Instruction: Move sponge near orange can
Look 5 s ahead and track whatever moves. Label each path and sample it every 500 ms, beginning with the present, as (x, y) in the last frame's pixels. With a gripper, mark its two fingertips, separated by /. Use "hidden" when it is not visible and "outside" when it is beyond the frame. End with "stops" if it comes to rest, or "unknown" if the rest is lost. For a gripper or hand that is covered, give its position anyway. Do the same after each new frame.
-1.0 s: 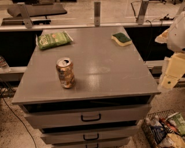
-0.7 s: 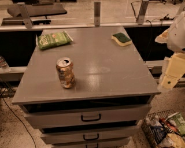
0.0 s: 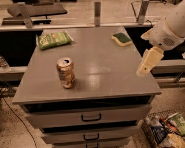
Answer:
green and yellow sponge: (122, 39) (122, 39) (122, 39) (122, 39) (122, 39) (122, 39) (122, 39) (121, 39) (119, 38) (113, 37) (108, 39)
robot gripper with yellow fingers: (139, 75)/(141, 37) (129, 67)/(135, 34) (120, 60)/(128, 30) (121, 58)/(132, 29) (120, 51)/(138, 26) (119, 47)/(139, 27) (118, 45)/(136, 30) (117, 43)/(131, 33) (116, 42)/(124, 35) (112, 40)/(118, 34) (108, 43)/(113, 35)

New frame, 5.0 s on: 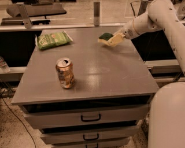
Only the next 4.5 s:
green and yellow sponge: (108, 39) (107, 42) (102, 53) (98, 63) (92, 71) (89, 73) (87, 73) (87, 71) (89, 72) (89, 72)
robot gripper with yellow fingers: (108, 43)/(113, 35) (107, 46)/(112, 37) (104, 56)/(107, 47) (101, 67)/(102, 57) (95, 76)/(95, 64) (92, 77)/(92, 66) (90, 77)/(90, 65) (92, 75)/(91, 61) (98, 75)/(97, 54) (110, 66)/(112, 40)

